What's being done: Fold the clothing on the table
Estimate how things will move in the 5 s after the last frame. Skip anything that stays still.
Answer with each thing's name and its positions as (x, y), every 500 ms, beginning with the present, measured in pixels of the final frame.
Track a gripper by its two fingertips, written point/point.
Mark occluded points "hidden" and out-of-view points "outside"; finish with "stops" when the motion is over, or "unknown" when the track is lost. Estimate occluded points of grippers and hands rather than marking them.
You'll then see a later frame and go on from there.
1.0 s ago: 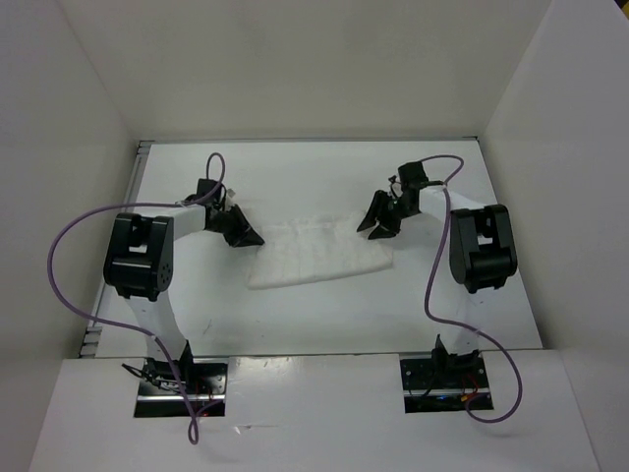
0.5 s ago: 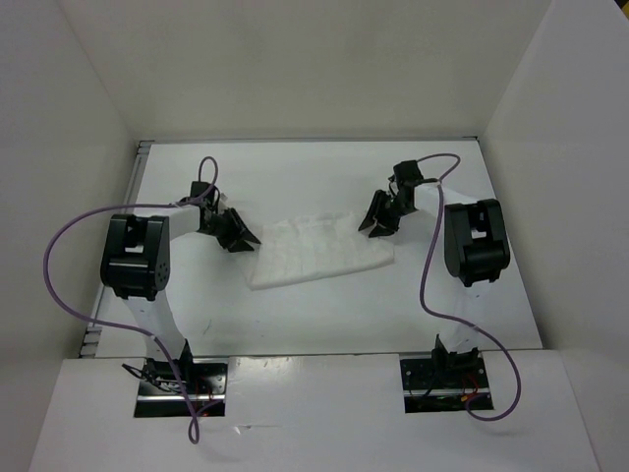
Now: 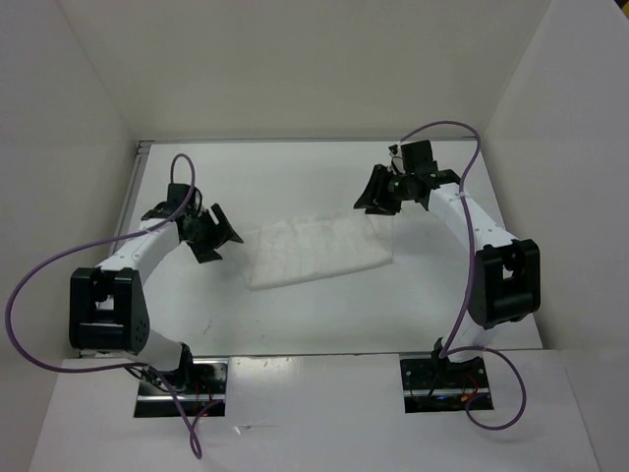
white pleated skirt: (316, 250) (316, 250) (316, 250) (320, 246) (318, 240) (319, 240) (323, 235) (330, 232) stops
robot's left gripper: (222, 256)/(242, 241) (230, 278)/(249, 262) (250, 268)/(265, 253) (272, 262)/(272, 262) (270, 250)/(270, 250) (270, 250)/(270, 250) (285, 212)/(285, 212) (296, 206)/(296, 206) (294, 209)/(294, 209) (294, 207)/(294, 207) (306, 212)/(306, 212)
robot's right gripper: (355, 206)/(364, 210) (354, 211)/(364, 216) (355, 216)/(365, 220) (338, 245)/(343, 246) (323, 263)/(324, 263) (319, 260)/(319, 260) (307, 258)/(307, 258) (292, 249)/(295, 250) (347, 221)/(356, 225) (373, 257)/(382, 261) (368, 259)/(368, 259)

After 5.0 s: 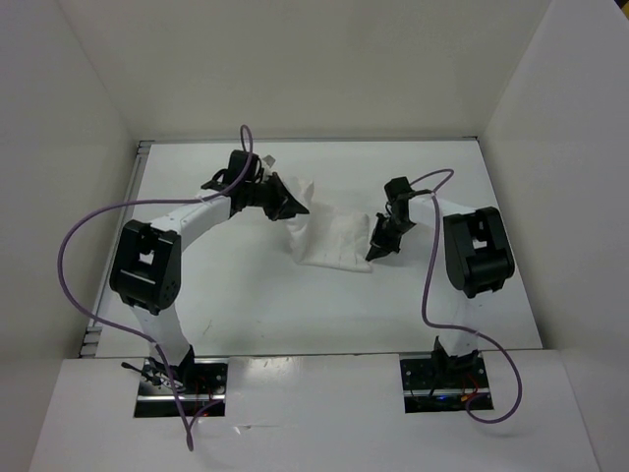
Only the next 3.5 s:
robot's left gripper: (308, 212)/(308, 212) (334, 223)/(334, 223) (346, 230)/(354, 222) (355, 192)/(364, 178) (296, 219)/(308, 209) (294, 247)/(307, 238) (285, 249)/(299, 241) (262, 272)/(283, 264)
robot's right gripper: (367, 259)/(367, 259) (354, 253)/(354, 253) (352, 252)/(352, 252) (357, 250)/(357, 250) (387, 221)/(394, 226) (353, 240)/(359, 245) (353, 247)/(360, 252) (381, 256)/(389, 264)

